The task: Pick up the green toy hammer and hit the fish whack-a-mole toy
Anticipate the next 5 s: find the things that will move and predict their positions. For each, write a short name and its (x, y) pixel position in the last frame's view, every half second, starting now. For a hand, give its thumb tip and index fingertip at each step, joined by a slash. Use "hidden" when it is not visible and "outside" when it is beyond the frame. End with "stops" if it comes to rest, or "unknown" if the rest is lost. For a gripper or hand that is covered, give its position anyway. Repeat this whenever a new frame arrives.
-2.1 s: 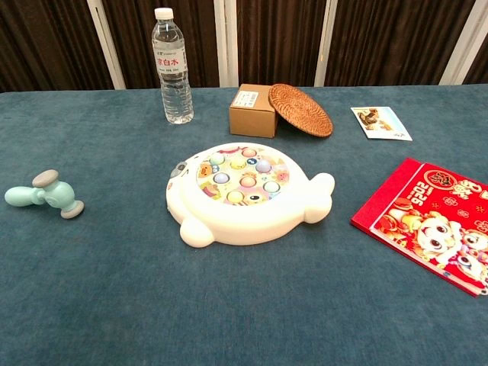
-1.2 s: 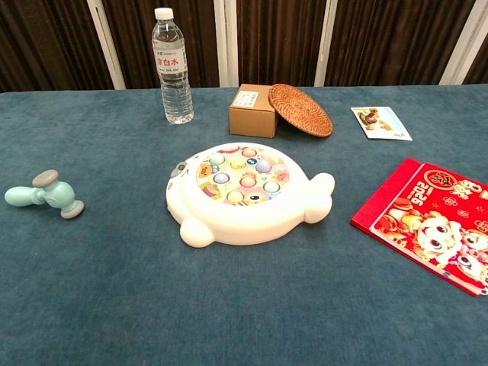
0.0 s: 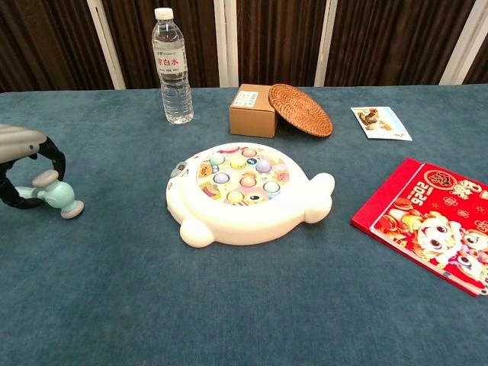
green toy hammer: (47, 195) (47, 195) (48, 190) (63, 168) (86, 137) (147, 112) (190, 123) (193, 138) (196, 136) (209, 128) (214, 140)
five-fingered robot hand: (43, 202)/(60, 179) (46, 204)/(62, 183) (48, 199)/(61, 179) (65, 177)/(75, 157) (92, 146)/(100, 126) (153, 121)/(162, 100) (197, 130)/(208, 112) (201, 145)/(213, 127) (204, 144)/(215, 126) (216, 135)/(228, 115) (222, 149)/(234, 130)

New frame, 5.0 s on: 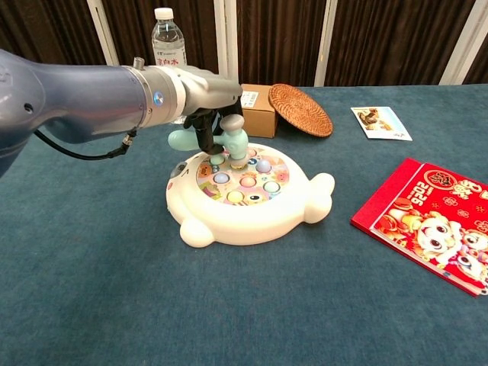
green toy hammer: (214, 140) (216, 143) (197, 116) (108, 141) (70, 175) (68, 191) (71, 198) stops
five-fingered robot hand: (222, 149)/(234, 130) (223, 151)/(236, 133) (206, 124)/(217, 103) (118, 150)/(128, 129) (81, 183)/(91, 163) (76, 200)/(87, 180) (77, 207)/(89, 187) (72, 211)/(85, 188) (72, 208)/(84, 184) (58, 202)/(82, 164) (20, 183)/(35, 131)

